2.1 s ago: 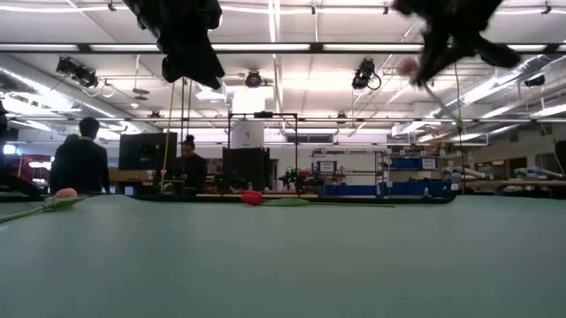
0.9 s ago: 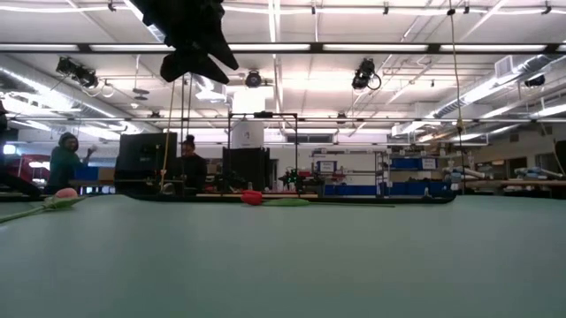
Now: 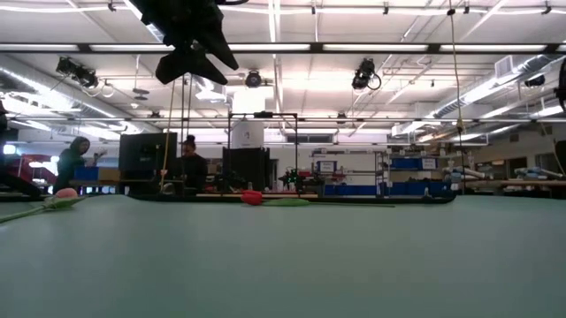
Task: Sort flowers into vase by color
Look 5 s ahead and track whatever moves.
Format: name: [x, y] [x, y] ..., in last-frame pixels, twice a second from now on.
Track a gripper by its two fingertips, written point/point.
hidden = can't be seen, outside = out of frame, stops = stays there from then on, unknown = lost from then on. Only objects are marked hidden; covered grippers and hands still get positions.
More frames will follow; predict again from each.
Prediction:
robot's left gripper: [226, 83]/[236, 69] [227, 82]/[237, 67] [226, 83]/[237, 68] [226, 83]/[237, 68] [226, 84]/[237, 70] [226, 89]/[236, 77] [224, 93]/[235, 82] stops

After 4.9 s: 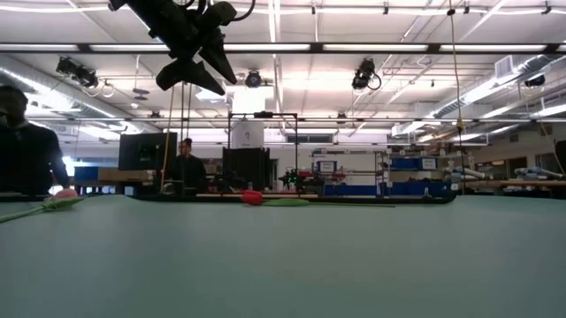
robot's left gripper: [224, 94]/[235, 83] [240, 77]/[250, 63] [331, 3]/outside outside outside outside outside outside outside outside outside
robot's right gripper: outside outside outside outside outside outside outside outside outside [398, 41]/[402, 72] outside

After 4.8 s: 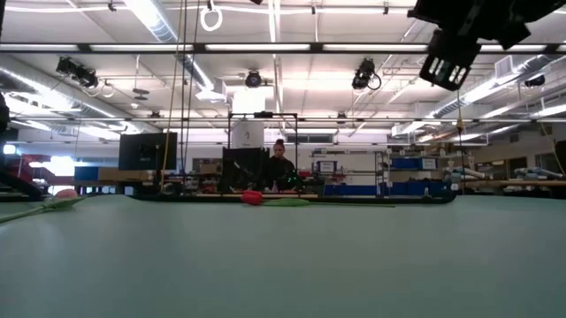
robot's left gripper: outside outside outside outside outside outside outside outside [299, 9]/outside [282, 63]/[287, 45] [268, 83]/[272, 64]
robot's right gripper: outside/[435, 32] outside outside outside outside outside outside outside outside/[373, 9] [306, 79]/[310, 102] [303, 164]/[313, 172]

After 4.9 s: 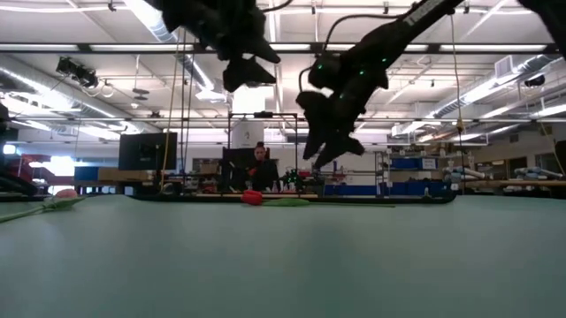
red tulip: [308, 202] [308, 202] [309, 202] [310, 202] [313, 202] [301, 166] [286, 70] [278, 36] [280, 39] [297, 36] [318, 30]
robot's left gripper: [275, 81]/[278, 61] [256, 97]/[261, 79] [256, 98]/[260, 81] [256, 99]/[259, 82] [257, 97]/[261, 79] [251, 107]/[259, 89] [269, 63]/[275, 47] [271, 26]/[273, 11] [271, 11]/[271, 10] [282, 18]/[282, 17] [287, 20]/[287, 19]
robot's right gripper: [303, 155]/[313, 165] [316, 191]/[324, 193] [323, 203]/[327, 204] [324, 197]/[327, 197] [333, 208]/[336, 208] [308, 168]/[308, 168] [289, 64]/[289, 64] [276, 30]/[276, 30] [271, 23]/[274, 27] outside/[278, 10] outside

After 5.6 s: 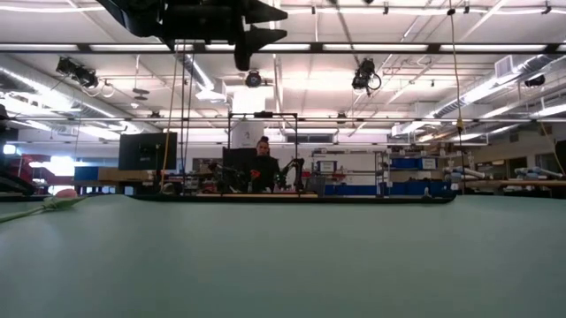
robot's left gripper: [287, 33]/[287, 16] [285, 43]/[287, 25] [293, 39]/[295, 19] [301, 5]/outside [300, 3]/outside [299, 6]/outside [299, 9]/outside [297, 18]/outside [279, 72]/[287, 53] [176, 154]/[196, 148] [69, 187]/[94, 189]

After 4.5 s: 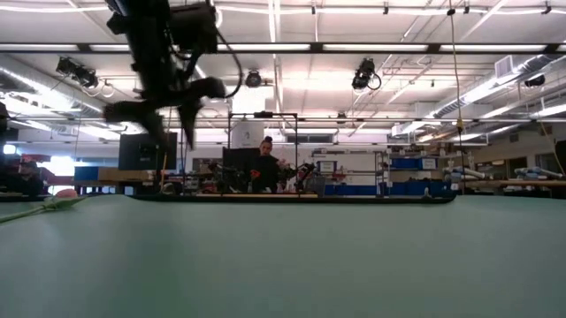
pink tulip with green leaf: [42, 208] [42, 208] [41, 208] [40, 209] [50, 208] [96, 185] [193, 125] [270, 48] [287, 43] [291, 44] hidden
robot's left gripper: [176, 154]/[196, 148] [69, 187]/[94, 189] [28, 179]/[54, 185] [14, 210]/[44, 214] [44, 214]/[49, 214] [100, 190]/[101, 190] [212, 119]/[212, 119] [278, 33]/[278, 33] [300, 17]/[300, 16] [302, 21]/[302, 18] [295, 17]/[296, 0]
robot's right gripper: outside outside outside outside outside outside outside/[340, 12] outside outside/[299, 23] [298, 2]/[298, 4] outside

